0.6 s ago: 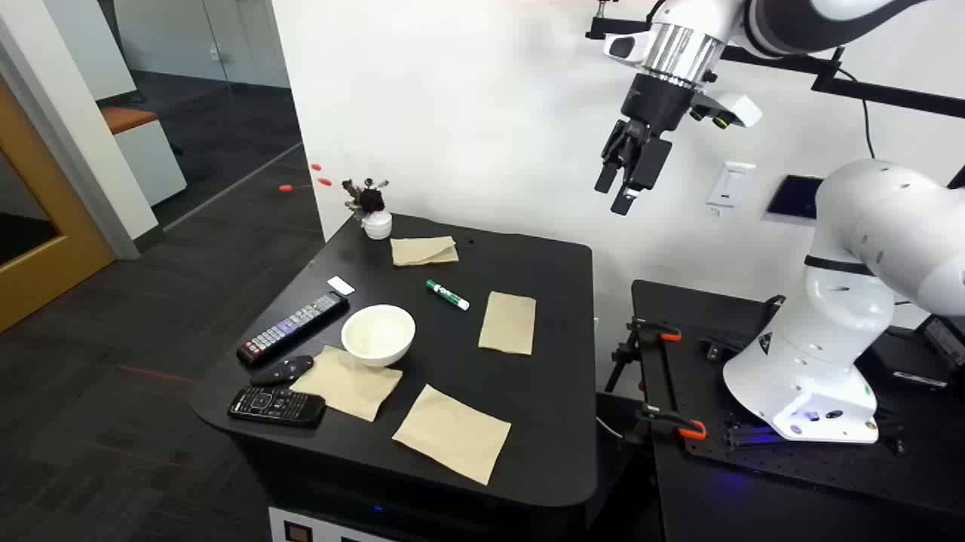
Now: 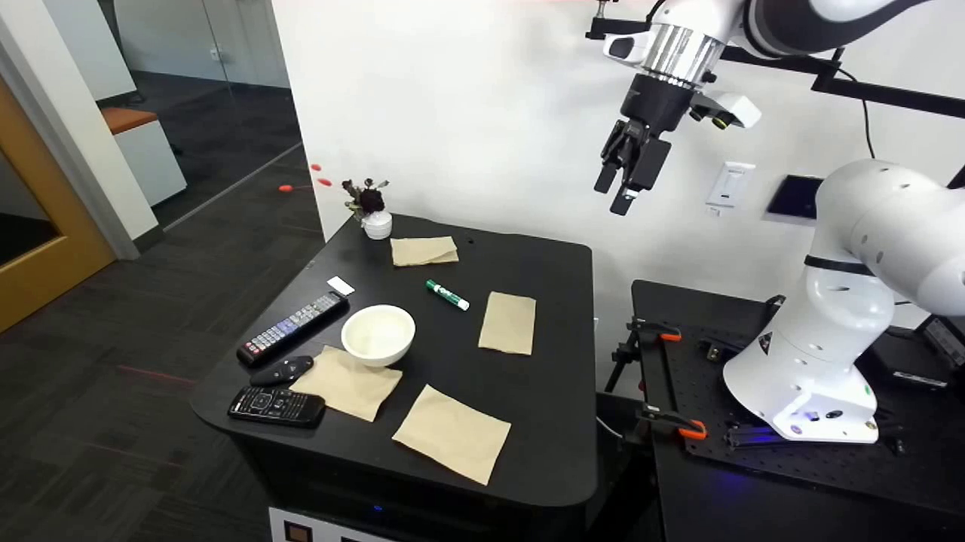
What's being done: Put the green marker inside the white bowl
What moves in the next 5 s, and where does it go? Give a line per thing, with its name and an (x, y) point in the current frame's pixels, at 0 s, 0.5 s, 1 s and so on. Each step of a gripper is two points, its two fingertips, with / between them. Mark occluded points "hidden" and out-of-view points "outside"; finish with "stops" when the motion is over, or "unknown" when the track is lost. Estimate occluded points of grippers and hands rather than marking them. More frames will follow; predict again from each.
green marker: (448, 295) (448, 295) (448, 295) (448, 295) (448, 295) (448, 295) (448, 295) (448, 295) (447, 295) (440, 292) (419, 285)
gripper: (599, 191)/(615, 212) (552, 193)/(549, 216) (511, 221)/(493, 242) (481, 250)/(459, 271) (458, 265)/(432, 284) (447, 268)/(422, 287) (450, 267)/(424, 285) (452, 272)/(427, 290) (443, 283)/(433, 291) (437, 286)/(432, 289) (409, 262)/(403, 266)

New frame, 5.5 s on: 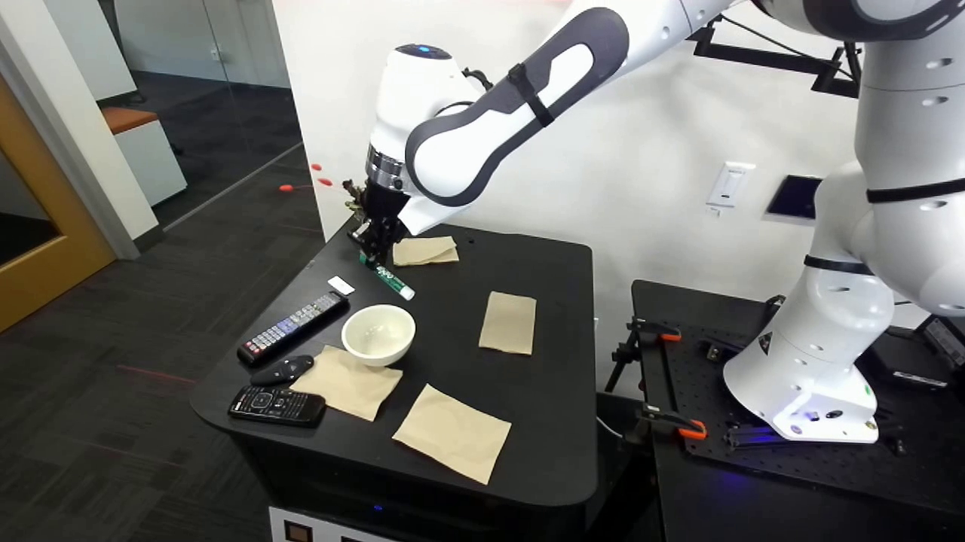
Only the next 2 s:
green marker: (388, 277) (378, 295) (384, 303) (385, 317) (380, 328)
gripper: (379, 261)/(372, 264) (369, 279)/(363, 283) (376, 286)/(370, 291) (380, 296)/(370, 304) (387, 285)/(359, 305)

